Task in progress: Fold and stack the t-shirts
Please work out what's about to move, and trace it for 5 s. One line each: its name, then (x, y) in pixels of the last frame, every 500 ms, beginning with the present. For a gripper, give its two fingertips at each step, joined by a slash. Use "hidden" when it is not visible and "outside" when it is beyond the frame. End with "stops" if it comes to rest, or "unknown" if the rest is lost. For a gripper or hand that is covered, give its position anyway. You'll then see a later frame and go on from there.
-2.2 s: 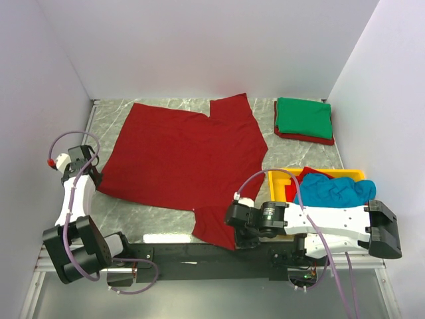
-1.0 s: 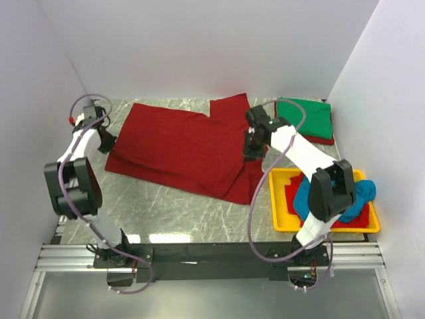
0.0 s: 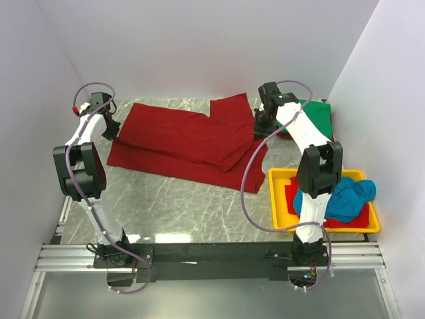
robot's left gripper: (114, 136)/(114, 136) (116, 137)/(116, 137) (112, 138)/(122, 125) (130, 152)/(142, 139) (130, 155)/(142, 142) (130, 155)/(142, 143) (130, 155)/(142, 143) (130, 155)/(142, 143) (128, 157)/(141, 145) stops
robot's right gripper: (255, 140)/(255, 140) (255, 136)/(255, 136) (248, 126)/(260, 129) (226, 158)/(234, 158) (222, 164)/(230, 163) (221, 168)/(229, 168) (223, 160)/(223, 160) (219, 151)/(219, 151) (213, 142)/(219, 142) (210, 142)/(220, 142) (214, 154)/(224, 154)

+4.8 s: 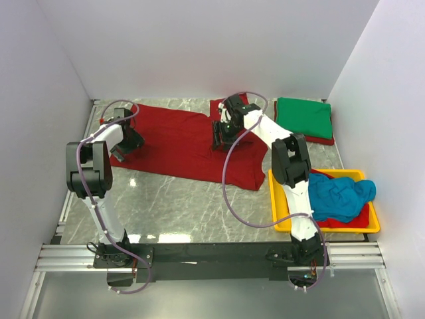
robot's left gripper: (126, 160)/(139, 148) (126, 160)/(140, 149) (121, 163)/(134, 151) (118, 165)/(132, 153) (116, 168)/(130, 156) (121, 155)/(136, 144) (137, 157)/(151, 146) (136, 157)/(151, 146) (133, 156)/(148, 146) (132, 155)/(148, 146) (131, 148)/(147, 138)
robot's right gripper: (213, 151)/(223, 151) (214, 154)/(224, 154) (215, 150)/(225, 150) (211, 140)/(221, 140) (209, 132)/(219, 133) (217, 128)/(228, 128) (232, 172)/(243, 172) (239, 182)/(251, 183) (241, 179)/(252, 181) (244, 176)/(255, 177) (228, 154)/(239, 155)

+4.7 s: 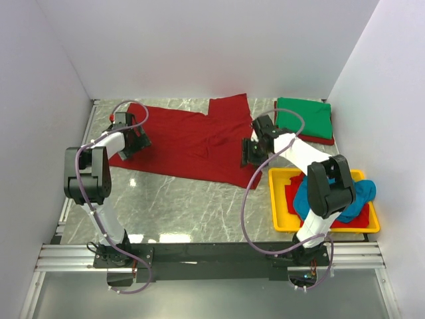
dark red t-shirt: (189, 143) (189, 143) (186, 146) (183, 160) (181, 174) (183, 180) stops
robot's left gripper: (131, 156)/(147, 147) (133, 143)/(148, 133) (125, 152)/(139, 140) (119, 168)/(133, 156) (114, 191)/(130, 177) (111, 187)/(127, 171) (105, 156)/(119, 142) (107, 152)/(120, 139) (107, 148)/(120, 135) stops
robot's right gripper: (241, 167)/(252, 168) (220, 156)/(230, 157) (214, 165)/(225, 167) (212, 181)/(223, 181) (213, 197)/(224, 198) (217, 204)/(229, 203) (212, 157)/(225, 156) (229, 123)/(240, 126) (230, 115)/(239, 118) (230, 117)/(239, 120) (233, 118)/(241, 121)

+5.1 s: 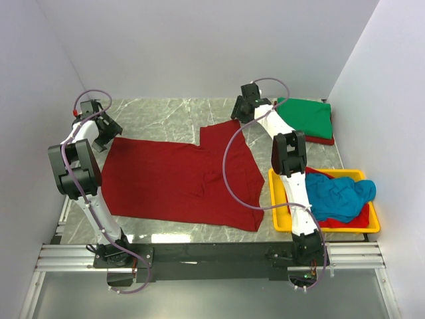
dark red t-shirt: (183, 180) (183, 180) (183, 180) (183, 180) (183, 180) (183, 180) (184, 179) (189, 171) (194, 162) (193, 164) (192, 168)
robot's left gripper: (107, 148)/(120, 135) (108, 148)/(120, 135) (108, 148)/(121, 136) (111, 137)/(119, 129) (113, 142)/(119, 136) (115, 140)/(118, 137) (118, 137)/(118, 137) (127, 127)/(127, 127) (131, 117)/(131, 117) (129, 127)/(129, 127) (123, 136)/(123, 136)
robot's right gripper: (233, 119)/(242, 122) (235, 119)/(240, 122) (237, 122)/(237, 122) (237, 123)/(237, 123) (237, 125)/(237, 125) (237, 126)/(237, 126) (240, 122)/(240, 122) (247, 103)/(247, 103) (249, 105)/(249, 105) (248, 118)/(248, 118) (245, 143)/(245, 143)

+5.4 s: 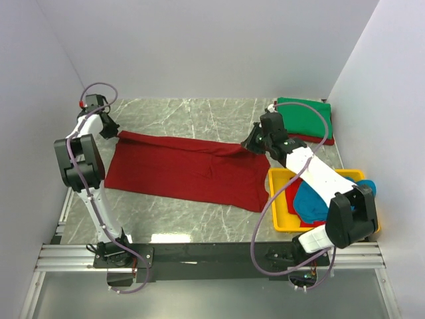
robot's left gripper: (115, 135)/(115, 135) (117, 138)/(117, 138) (112, 141)/(112, 141) (112, 150)/(112, 150) (109, 159)/(110, 157) (107, 158)/(113, 151) (134, 148)/(140, 143) (135, 154)/(142, 148) stops
robot's right gripper: (242, 145)/(242, 145) (247, 150)/(247, 150) (251, 156)/(251, 156) (255, 163)/(255, 163) (250, 174)/(250, 174) (246, 189)/(256, 191) (227, 165)/(236, 166) (224, 156)/(233, 158) (226, 160)/(228, 161) (223, 163)/(223, 163) (219, 172)/(219, 172)

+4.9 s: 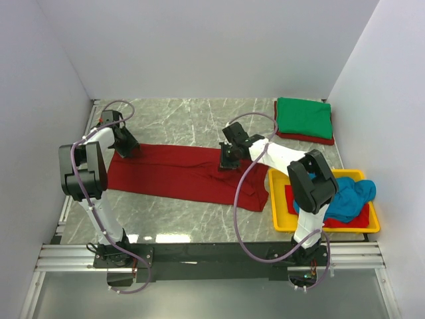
dark red t-shirt: (189, 174) (189, 174) (189, 174) (189, 174) (189, 174) (189, 172) (186, 166) (185, 163) (186, 162) (186, 161) (182, 161)
robot's left gripper: (133, 155)/(139, 149) (133, 155)/(139, 150) (133, 155)/(139, 150) (132, 155)/(139, 150) (136, 154)/(143, 149) (131, 157)/(138, 151) (123, 161)/(130, 155) (122, 146)/(130, 141) (148, 149)/(155, 146) (150, 158)/(157, 154) (149, 162)/(156, 158)
robot's right gripper: (219, 170)/(219, 170) (216, 177)/(216, 177) (210, 176)/(212, 176) (211, 171)/(220, 171) (234, 175)/(243, 177) (238, 175)/(246, 177) (233, 152)/(241, 155) (228, 135)/(236, 137) (233, 155)/(241, 157) (231, 160)/(238, 163) (226, 147)/(232, 149)

